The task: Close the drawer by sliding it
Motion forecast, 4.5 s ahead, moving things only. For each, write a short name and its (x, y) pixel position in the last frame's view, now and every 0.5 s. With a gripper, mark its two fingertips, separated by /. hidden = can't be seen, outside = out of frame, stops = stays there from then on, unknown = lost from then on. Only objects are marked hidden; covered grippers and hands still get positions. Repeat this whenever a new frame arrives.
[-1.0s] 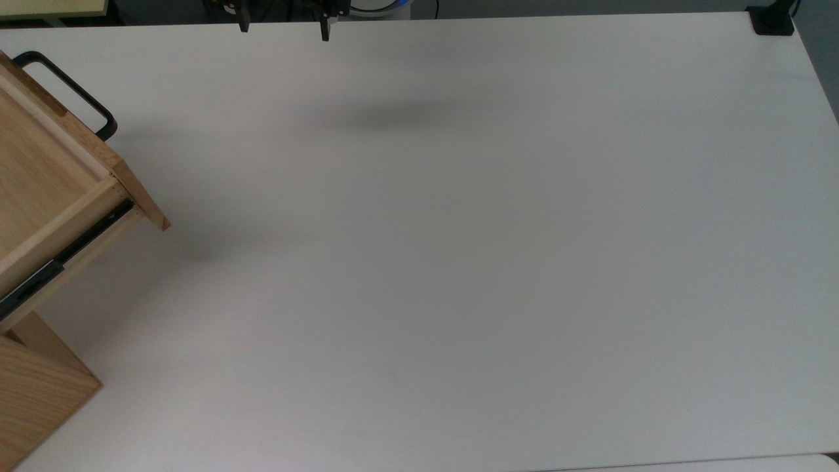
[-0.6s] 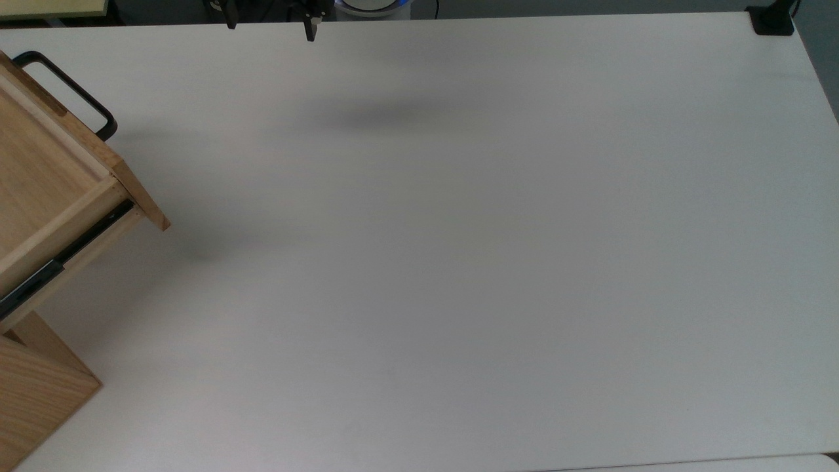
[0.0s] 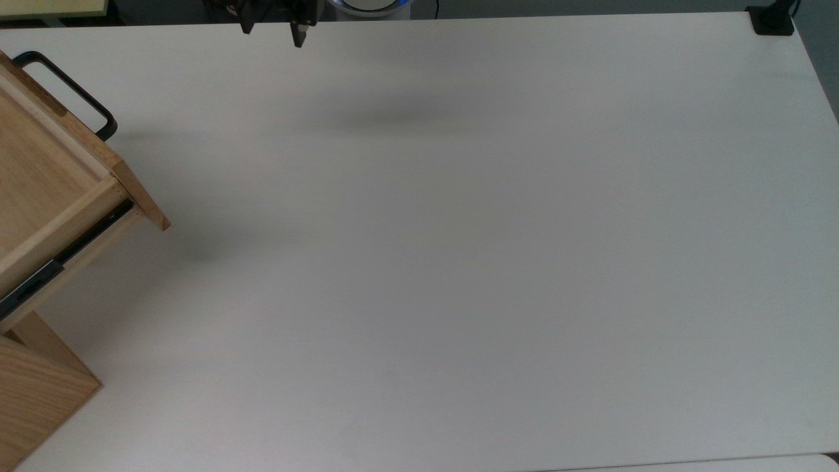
wooden drawer with black handle: (47, 186) (47, 186) (45, 192) (29, 233) (15, 299) (10, 334) stops
gripper: (254, 30)/(298, 44) (248, 65)/(260, 73) (148, 121)/(155, 129) (71, 173)/(76, 181) outside/(2, 241) outside outside outside (125, 106)/(183, 132) (240, 29)/(313, 40)

